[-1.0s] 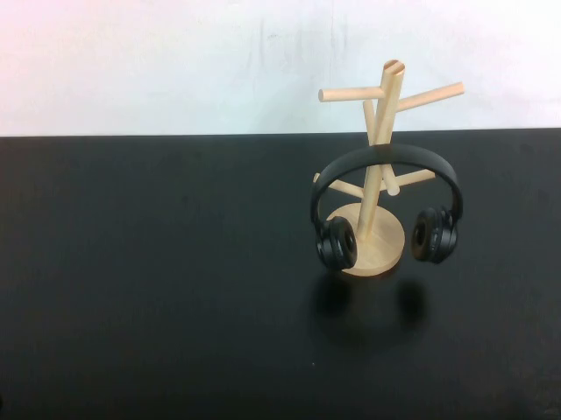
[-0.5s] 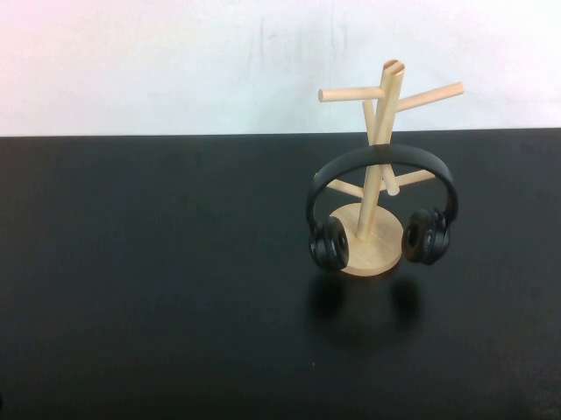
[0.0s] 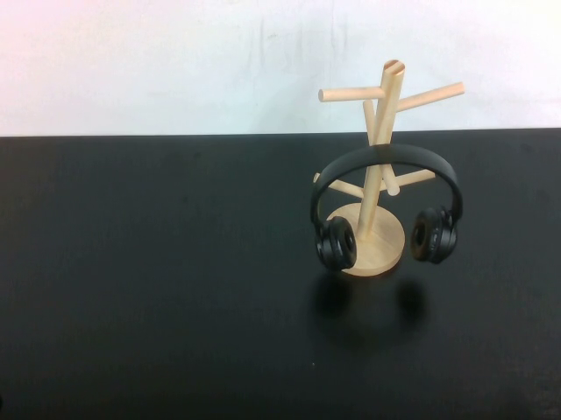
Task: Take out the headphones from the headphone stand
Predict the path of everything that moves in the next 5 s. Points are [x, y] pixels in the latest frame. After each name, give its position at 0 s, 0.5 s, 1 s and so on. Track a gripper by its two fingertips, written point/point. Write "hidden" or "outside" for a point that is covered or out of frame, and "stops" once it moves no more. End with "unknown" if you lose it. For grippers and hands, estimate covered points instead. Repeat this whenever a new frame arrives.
black headphones: [387, 207] [384, 207] [386, 207] [384, 207] [384, 207] [387, 209] [391, 218] [396, 227] [396, 250] [440, 295] [505, 325]
black robot gripper: outside outside outside outside outside [495, 198]/[510, 185] [469, 186]/[482, 174] [443, 174]/[454, 162] [430, 174]/[441, 160] [476, 209]/[487, 195] [549, 255]/[558, 243]

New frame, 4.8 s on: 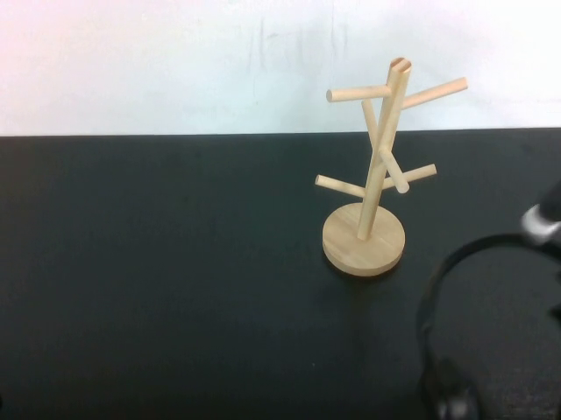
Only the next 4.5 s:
black headphones: [508, 333] [501, 313] [497, 326] [494, 337] stops

